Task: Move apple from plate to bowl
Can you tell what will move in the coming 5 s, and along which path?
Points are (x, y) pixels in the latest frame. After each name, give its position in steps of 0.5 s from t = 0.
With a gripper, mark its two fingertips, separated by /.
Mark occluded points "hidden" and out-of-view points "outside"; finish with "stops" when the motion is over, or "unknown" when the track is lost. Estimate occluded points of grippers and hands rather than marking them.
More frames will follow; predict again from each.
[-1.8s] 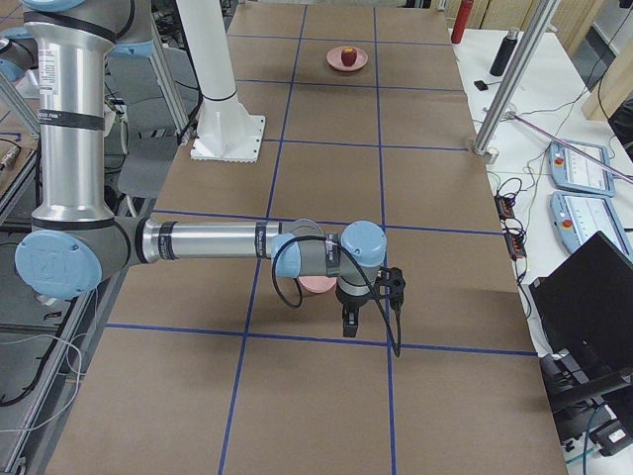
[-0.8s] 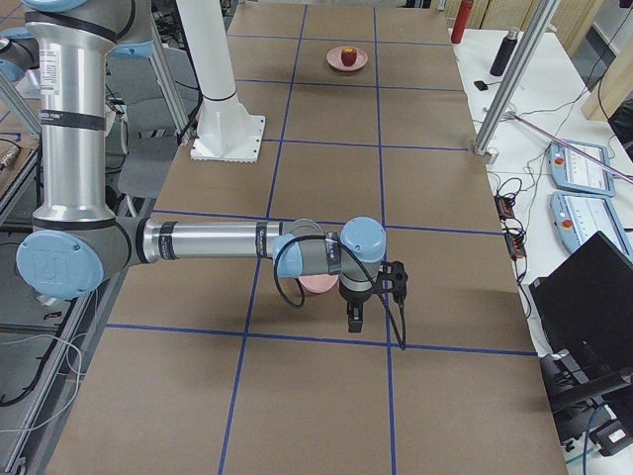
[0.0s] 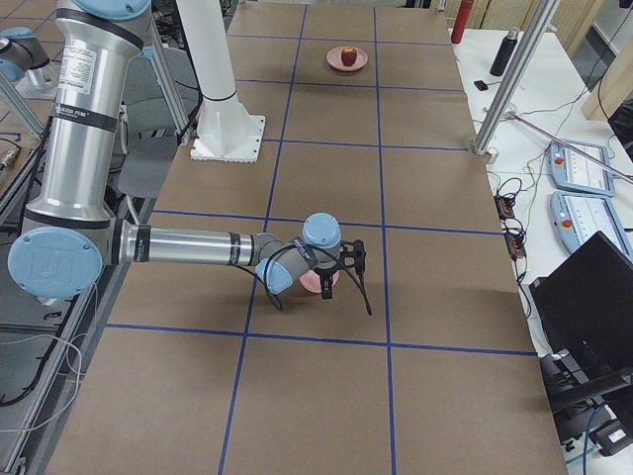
pink bowl: (318, 278) (320, 274) (321, 270) (331, 247) (350, 203) (361, 163) (347, 137) (341, 134) stops
robot's right gripper: (327, 265)/(328, 293) (318, 284)/(318, 303) (320, 285)/(320, 287) (346, 249)/(345, 250) (359, 201)/(359, 202) (355, 166)/(355, 167) (343, 147)/(343, 147) (334, 144)/(334, 145) (333, 144)/(333, 145) (338, 136)/(334, 145) (365, 130)/(359, 148)

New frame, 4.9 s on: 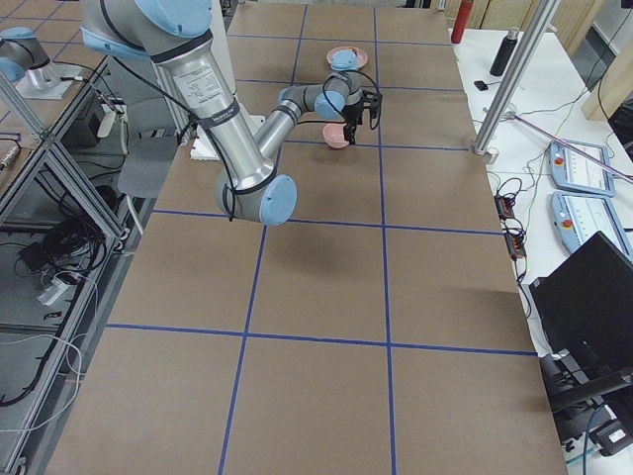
robot's left gripper: outside outside outside outside/(360, 2) (362, 18)/(356, 25) (358, 36)/(352, 45) (356, 42)/(351, 51) (358, 48)/(352, 58) (358, 51)/(353, 59) (358, 47)/(353, 55) (358, 51)/(355, 60)
robot's right gripper: (358, 127)/(352, 145) (390, 161)/(389, 181) (394, 222)/(400, 248) (357, 291)/(367, 323) (343, 305)/(352, 339) (339, 308)/(347, 343) stops

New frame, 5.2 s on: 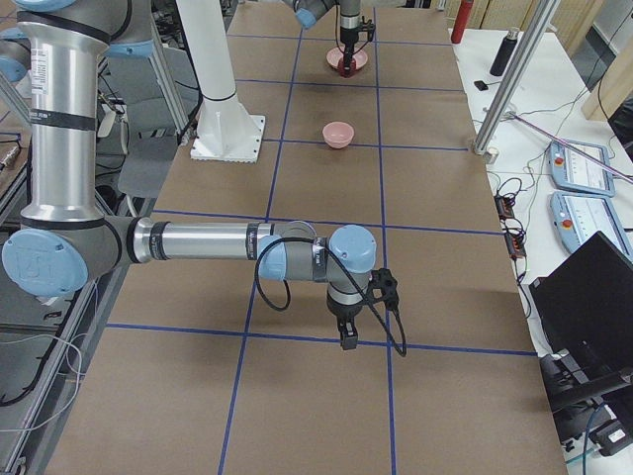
red apple: (347, 67) (344, 90) (341, 114) (339, 127) stops
robot's left gripper: (355, 63)/(352, 72) (355, 102)/(355, 114) (349, 116)/(349, 127) (347, 123)/(347, 135) (347, 122)/(347, 136) (347, 117)/(347, 130) (348, 87)/(345, 99) (359, 39)/(352, 50) outside/(358, 7) outside outside

